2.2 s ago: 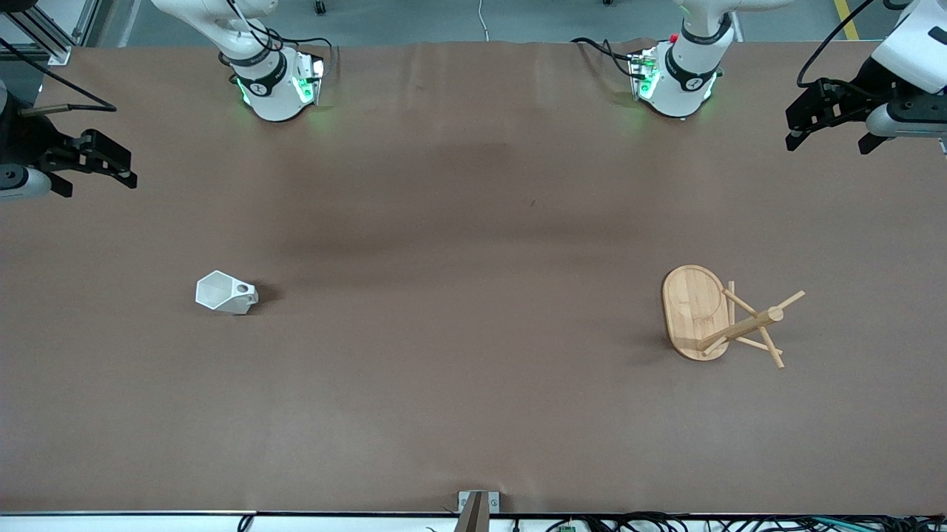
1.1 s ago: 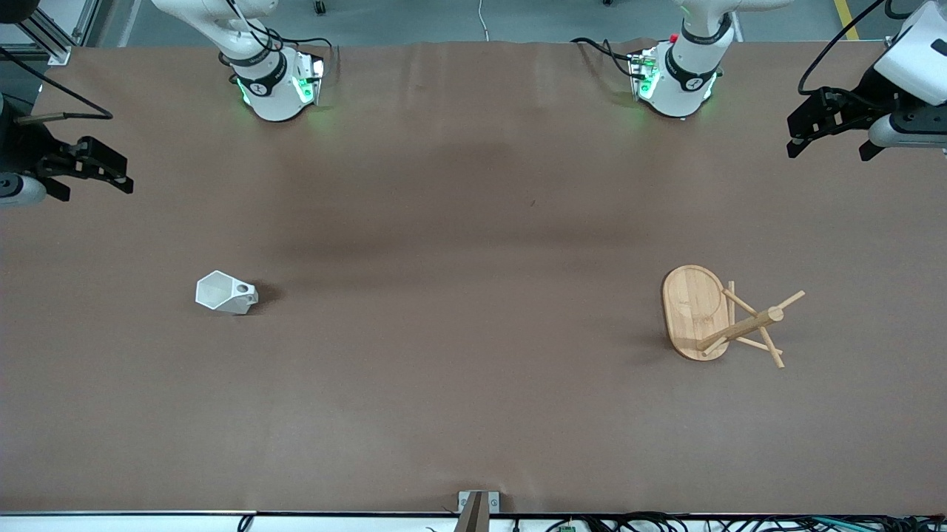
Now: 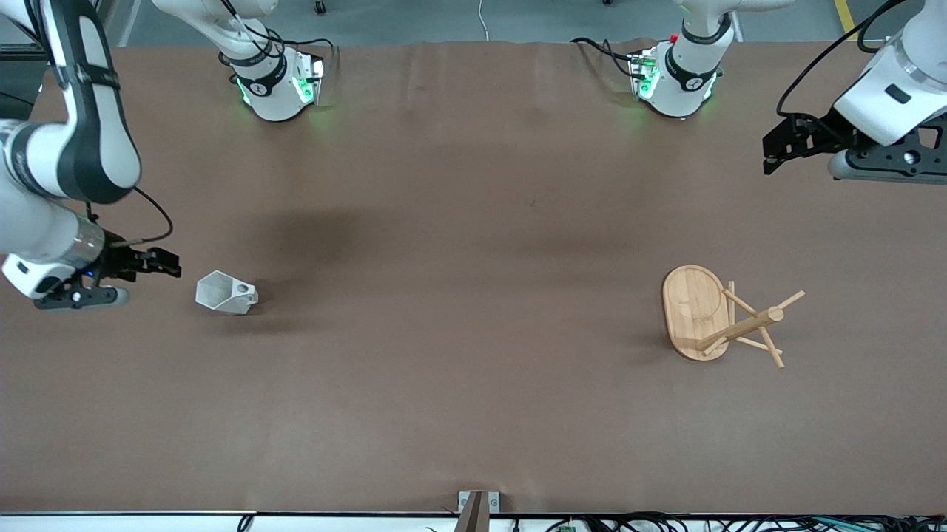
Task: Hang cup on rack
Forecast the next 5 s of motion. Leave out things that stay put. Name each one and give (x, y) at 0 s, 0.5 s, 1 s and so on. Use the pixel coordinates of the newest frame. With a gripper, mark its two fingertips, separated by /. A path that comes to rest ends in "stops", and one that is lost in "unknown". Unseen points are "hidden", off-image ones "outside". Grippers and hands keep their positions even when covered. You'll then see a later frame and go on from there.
white faceted cup: (226, 293) (226, 293) (226, 293) (226, 293) (249, 280) (279, 266) (365, 240) (419, 200) (439, 166) (452, 148) (461, 136)
robot's left gripper: (768, 170)/(832, 174) (764, 175)/(828, 180) (765, 176)/(829, 181) (766, 175)/(830, 181) (760, 178)/(823, 184) (704, 177)/(765, 189) (603, 141)/(652, 172) (513, 97)/(543, 138) (480, 104)/(497, 148) (475, 105)/(491, 149) (476, 112)/(492, 155)
robot's right gripper: (134, 277)/(176, 273) (156, 295)/(192, 291) (179, 296)/(211, 292) (199, 294)/(206, 293) (200, 289)/(202, 289) (253, 271)/(255, 271) (345, 250)/(346, 249) (398, 207)/(399, 206) (424, 178)/(424, 177) (441, 159)/(441, 158) (452, 147)/(452, 146)

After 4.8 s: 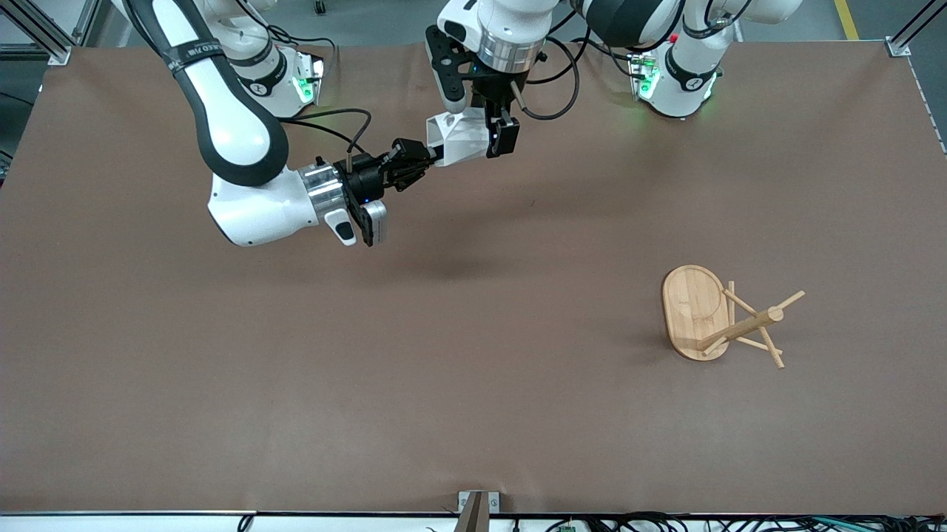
white faceted cup: (460, 136) (463, 136) (467, 143) (516, 194) (582, 243) (636, 269) (669, 277) (685, 280) (693, 283) (700, 288) (705, 295)
robot's left gripper: (476, 111)/(491, 154) (475, 116)/(489, 155) (478, 123)/(493, 156) (509, 165)/(541, 191) (574, 215)/(612, 230) (626, 244)/(662, 258) (655, 253)/(690, 265) (678, 252)/(712, 266) (684, 255)/(717, 271) (694, 258)/(727, 276) (697, 266)/(729, 285)
robot's right gripper: (449, 150)/(449, 149) (454, 147)/(454, 146) (455, 149)/(455, 145) (388, 194)/(394, 169) (257, 241)/(279, 219) (101, 238)/(146, 220) outside/(60, 175) outside/(36, 165) outside/(63, 182) (24, 194)/(86, 196) (24, 198)/(87, 199)

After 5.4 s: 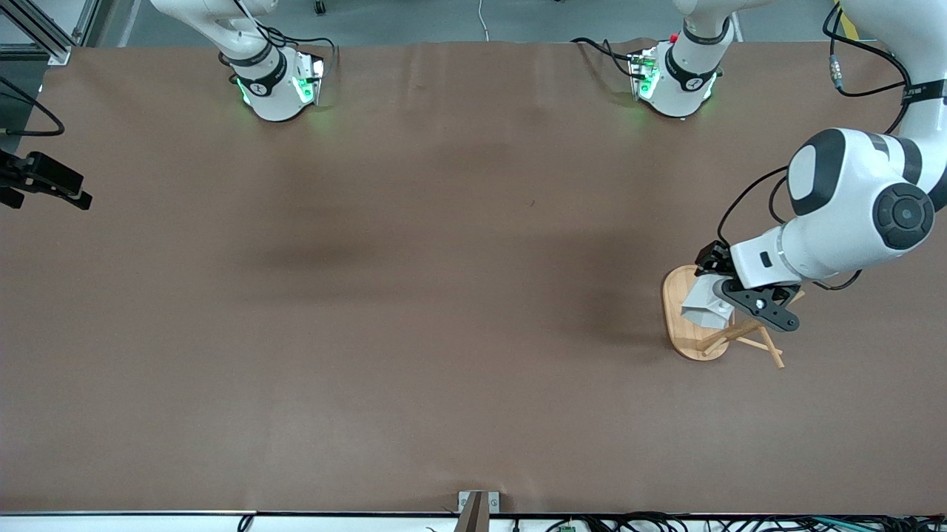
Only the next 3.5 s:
white faceted cup: (709, 301) (715, 309) (722, 316) stops
robot's left gripper: (701, 273)/(733, 292) (706, 281)/(739, 299) (717, 283)/(761, 306) (739, 264)/(793, 282) (770, 218)/(836, 232) (791, 190)/(861, 202) (790, 166)/(858, 175) (789, 164)/(855, 170)

